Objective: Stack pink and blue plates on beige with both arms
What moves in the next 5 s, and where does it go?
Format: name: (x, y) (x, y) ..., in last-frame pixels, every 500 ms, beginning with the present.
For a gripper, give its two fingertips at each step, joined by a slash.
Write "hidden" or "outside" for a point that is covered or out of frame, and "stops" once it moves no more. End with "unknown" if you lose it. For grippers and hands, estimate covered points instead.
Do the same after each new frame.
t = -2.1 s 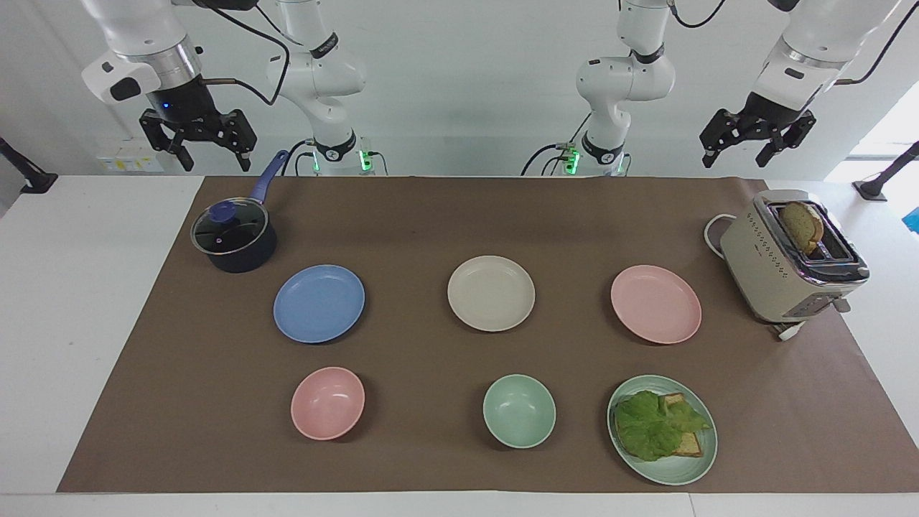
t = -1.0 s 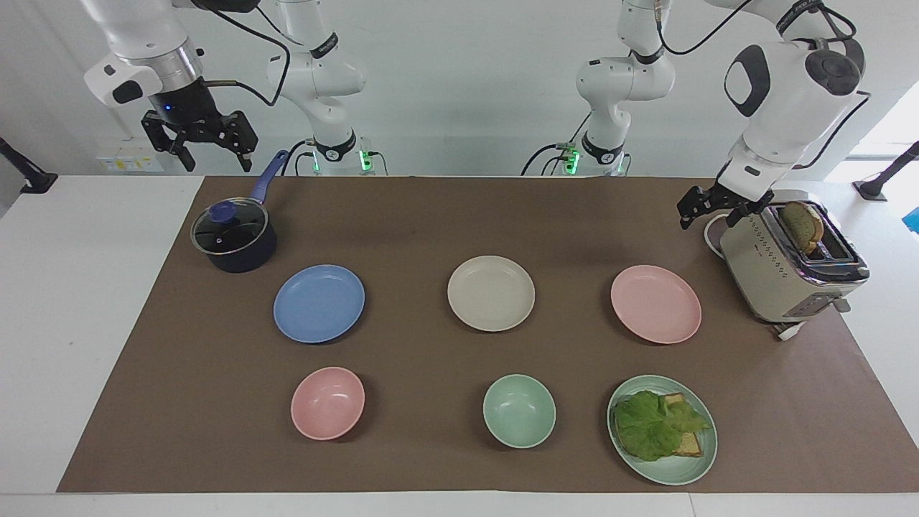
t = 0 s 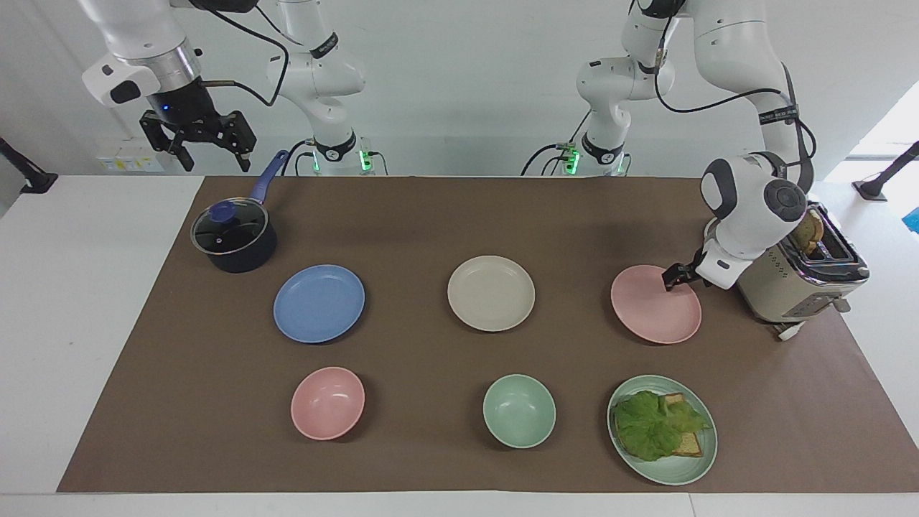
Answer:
pink plate: (656, 304) (656, 304) (648, 290) (638, 287) (606, 277) (545, 281) (507, 281) (495, 283) (492, 288) stops
robot's left gripper: (671, 288)/(706, 284) (672, 287)/(706, 282) (685, 286)/(689, 285) (678, 275)/(679, 274) (649, 266)/(651, 266) (587, 269)/(588, 268) (542, 267)/(543, 266) (533, 270)/(534, 270) (529, 273)/(531, 273) (520, 276)/(540, 271) (554, 280)/(587, 272)

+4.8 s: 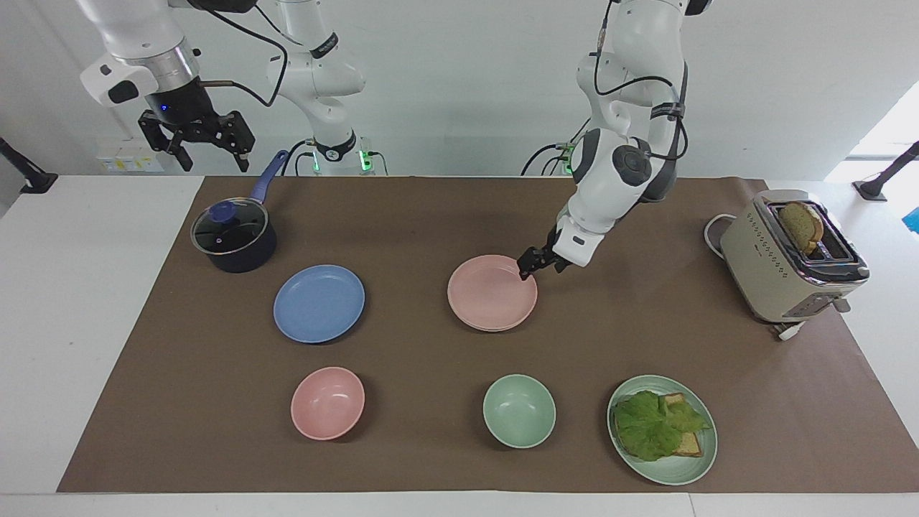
blue plate: (319, 303) (319, 303) (319, 303) (319, 303) (319, 303) (319, 303) (319, 303) (319, 313) (325, 283) (356, 253) (425, 253)
robot's left gripper: (525, 279)/(558, 272) (625, 270)/(662, 263) (682, 245)/(725, 242) (704, 211)/(752, 208) (704, 206)/(752, 204) (708, 205)/(757, 203) stops
robot's right gripper: (191, 167)/(243, 168) (193, 167)/(246, 168) (199, 178)/(251, 178) (231, 232)/(278, 232) (244, 291)/(288, 290) (250, 312)/(290, 310) (259, 315)/(290, 314) (275, 315)/(278, 315) (272, 282)/(275, 282) (300, 255)/(302, 255) (377, 252)/(379, 252)

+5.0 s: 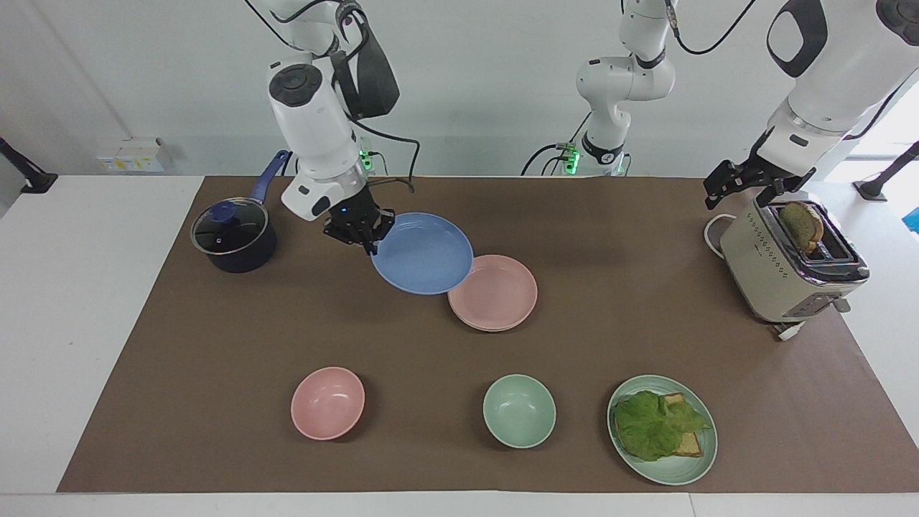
blue plate: (422, 253) (459, 254) (489, 270) (495, 278) (494, 279) (494, 282) (493, 289) stops
robot's right gripper: (371, 252)/(373, 252) (410, 252)/(412, 251) (442, 268)/(444, 268) (450, 278)/(452, 278) (451, 278)/(453, 278) (450, 283)/(452, 283) (445, 286)/(449, 285) (425, 293)/(450, 290) (362, 300)/(405, 297) (309, 264)/(355, 265) (239, 225)/(287, 229)

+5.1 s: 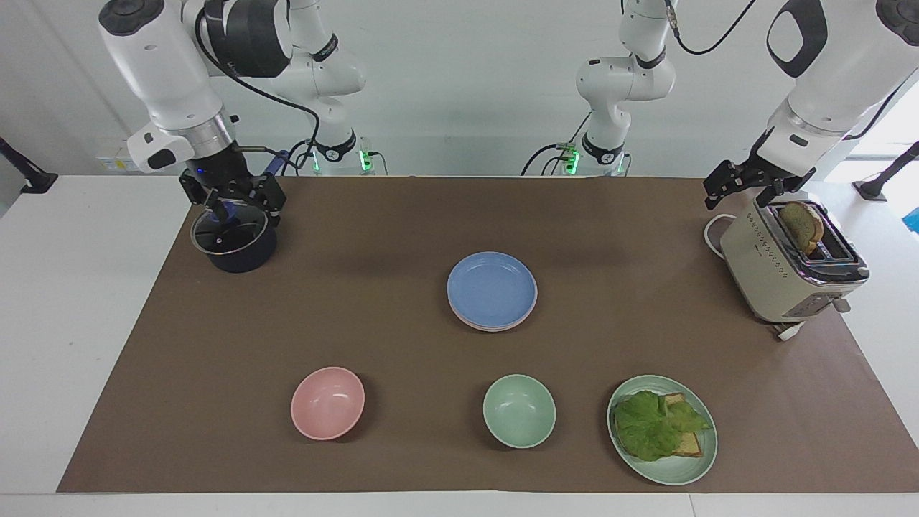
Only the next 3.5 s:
robot's right gripper: (226, 219)/(274, 223) (209, 195)/(258, 199) (193, 154)/(245, 160) (199, 156)/(251, 161) stops

